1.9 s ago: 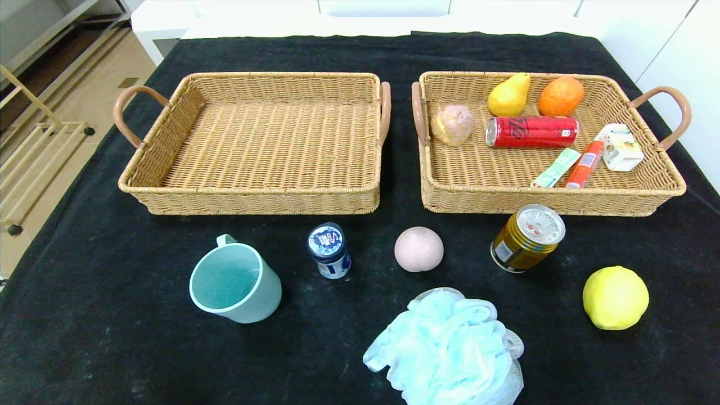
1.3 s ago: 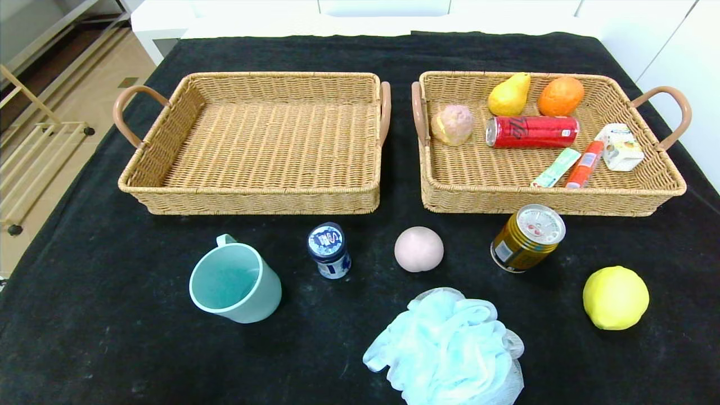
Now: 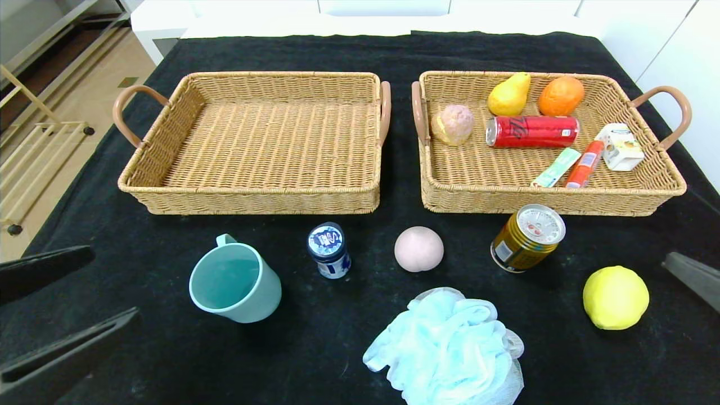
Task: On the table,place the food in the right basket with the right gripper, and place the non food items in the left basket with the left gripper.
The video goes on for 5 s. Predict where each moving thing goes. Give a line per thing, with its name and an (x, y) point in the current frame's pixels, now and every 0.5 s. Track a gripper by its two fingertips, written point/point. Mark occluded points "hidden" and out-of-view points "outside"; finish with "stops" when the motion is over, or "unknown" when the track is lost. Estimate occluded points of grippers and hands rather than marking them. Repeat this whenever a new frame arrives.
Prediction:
left gripper: (95, 251)/(138, 311) (172, 233)/(223, 294) (182, 234)/(233, 296) (180, 234)/(232, 297) (176, 234)/(229, 294) (174, 233)/(227, 293) (172, 233)/(225, 292) (171, 233)/(224, 292) stops
right gripper: (664, 259)/(719, 231) (622, 253)/(683, 227) (614, 256)/(675, 229) (612, 253)/(676, 225) (629, 244)/(702, 225) (635, 236)/(697, 229) (622, 241)/(668, 238) (602, 254)/(635, 248) (593, 268)/(626, 258) (583, 279)/(616, 267) (574, 278)/(608, 268)

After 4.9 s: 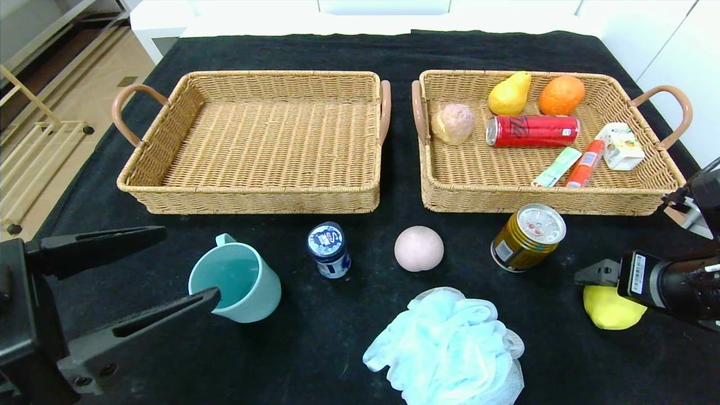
yellow lemon: (615, 298) (616, 298) (619, 300) (624, 298) (629, 296) (644, 254) (661, 206) (659, 160) (640, 134) (629, 141) (622, 157)
left gripper: (167, 232)/(221, 292) (164, 230)/(218, 292) (160, 228)/(214, 288) (159, 229)/(213, 290) (159, 230)/(213, 292) (158, 231)/(212, 294) (157, 231)/(211, 296) stops
right gripper: (575, 277)/(608, 267) (572, 282)/(608, 273) (579, 287)/(613, 281) (584, 285)/(617, 281) (589, 283)/(622, 281) (602, 243)/(633, 243) (617, 197)/(646, 200) (617, 152)/(644, 158) (604, 127)/(628, 134) (598, 132)/(621, 139) (593, 135)/(619, 142)

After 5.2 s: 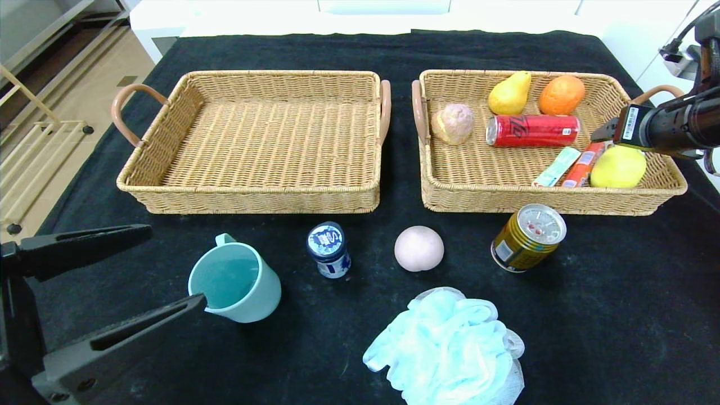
right gripper: (591, 135)/(619, 143) (586, 136)/(617, 143) (584, 146)/(615, 152) (571, 167)/(603, 169) (539, 191)/(571, 191) (506, 208)/(538, 208) (494, 219)/(527, 219) (490, 226)/(523, 224) (487, 231)/(520, 228) (485, 236)/(518, 231) (492, 236)/(518, 233)

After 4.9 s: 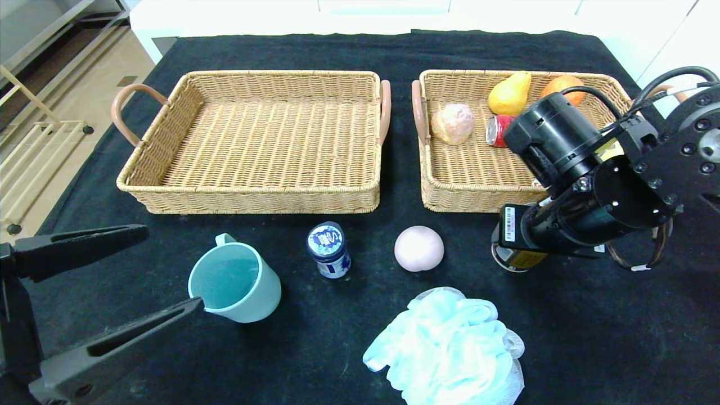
gold drink can: (528, 239) (529, 237) (535, 230) (550, 206) (564, 163) (559, 138) (561, 138) (559, 143) (549, 152) (543, 153) (542, 153)
right gripper: (492, 236)/(518, 233) (493, 236)/(518, 233) (500, 229)/(525, 226) (514, 205)/(538, 204) (527, 161)/(552, 165) (525, 136)/(548, 142) (529, 135)/(553, 141) (530, 136)/(556, 142) (523, 137)/(554, 144) (521, 129)/(554, 137) (496, 148)/(529, 154)

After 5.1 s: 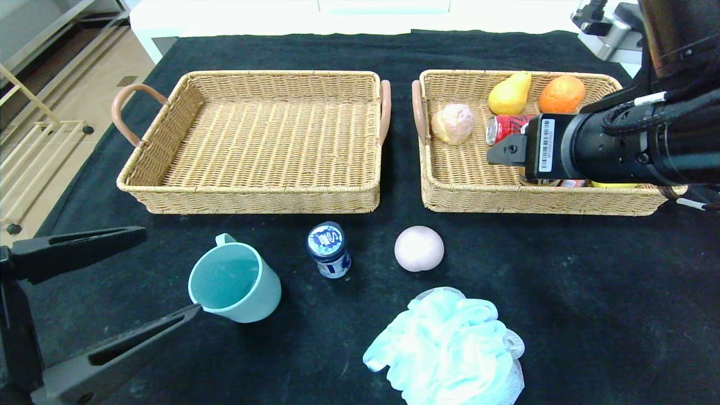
right gripper: (487, 155)/(521, 161) (434, 202)/(470, 202) (398, 242)/(434, 236) (378, 248)/(420, 241) (376, 250)/(420, 243) (382, 251)/(420, 244) (388, 253)/(420, 245) (389, 254)/(419, 246) (389, 254)/(419, 246) (428, 227)/(455, 223) (466, 199)/(492, 199)

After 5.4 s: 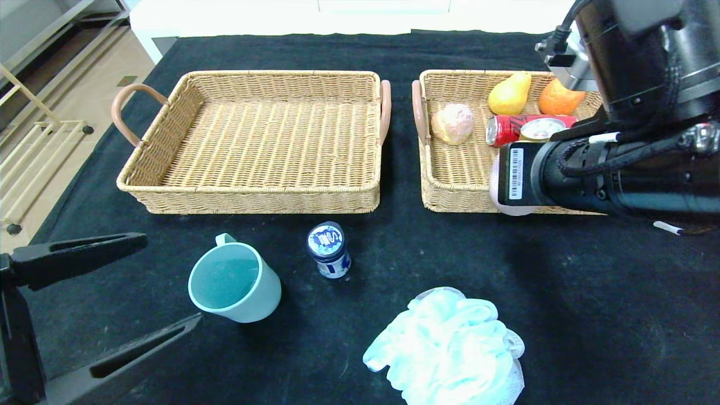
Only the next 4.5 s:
pale pink peach: (519, 185) (507, 149) (496, 134) (487, 138) (478, 146) (453, 159) stops
left gripper: (147, 239)/(201, 316) (147, 238)/(201, 316) (146, 237)/(200, 316) (144, 236)/(198, 317) (145, 237)/(198, 318) (145, 238)/(199, 319) (145, 244)/(201, 319) (145, 249)/(203, 319) (139, 252)/(201, 315) (116, 246)/(187, 304)
right gripper: (497, 177)/(522, 180) (489, 140)/(512, 147) (479, 125)/(501, 133) (470, 131)/(493, 138) (458, 132)/(495, 139) (450, 131)/(495, 139) (481, 190)/(517, 171) (514, 254)/(541, 204) (540, 312)/(560, 236) (551, 350)/(565, 264)

